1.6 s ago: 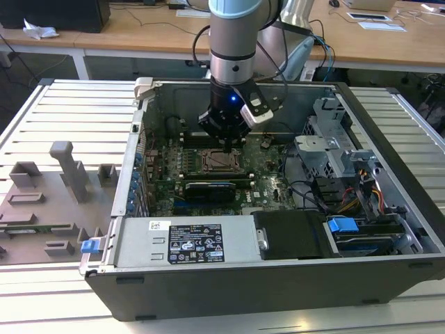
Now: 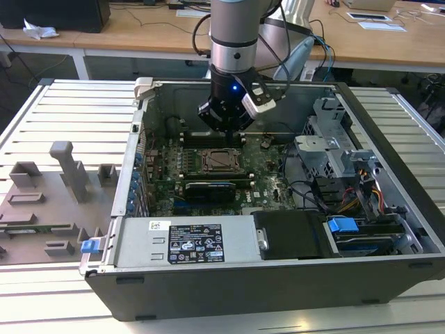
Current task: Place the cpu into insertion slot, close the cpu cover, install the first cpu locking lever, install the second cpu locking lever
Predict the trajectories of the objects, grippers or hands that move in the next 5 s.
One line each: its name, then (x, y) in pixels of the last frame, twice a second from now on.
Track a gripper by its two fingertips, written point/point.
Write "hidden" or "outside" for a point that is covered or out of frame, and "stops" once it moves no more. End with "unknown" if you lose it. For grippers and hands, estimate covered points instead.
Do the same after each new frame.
gripper: (228, 144)/(228, 144) (229, 142)/(228, 142) (229, 138)/(229, 138) (229, 136)/(229, 136) (229, 136)/(229, 136) (228, 136)/(228, 136) (227, 138)/(226, 138) (225, 147)/(224, 148) (222, 158)/(222, 158) (219, 161)/(219, 161) (216, 160)/(216, 160)

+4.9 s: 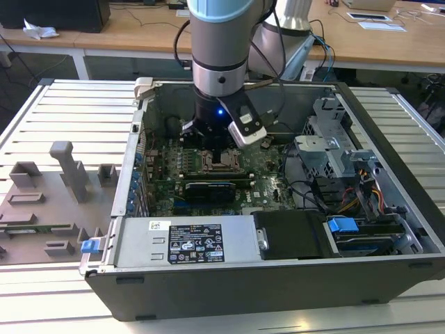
gripper: (216, 160)/(216, 160) (215, 164)/(215, 164) (211, 168)/(210, 168) (208, 171)/(207, 171) (206, 175)/(205, 175) (204, 173)/(203, 173) (202, 172)/(201, 172) (201, 171)/(200, 171) (200, 171)/(200, 171) (200, 166)/(200, 166) (212, 166)/(211, 166)

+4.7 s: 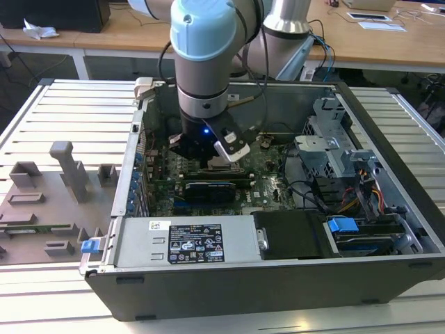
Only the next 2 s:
gripper: (204, 166)/(204, 166) (215, 166)/(214, 166) (224, 164)/(223, 164) (225, 161)/(225, 161) (226, 157)/(226, 157)

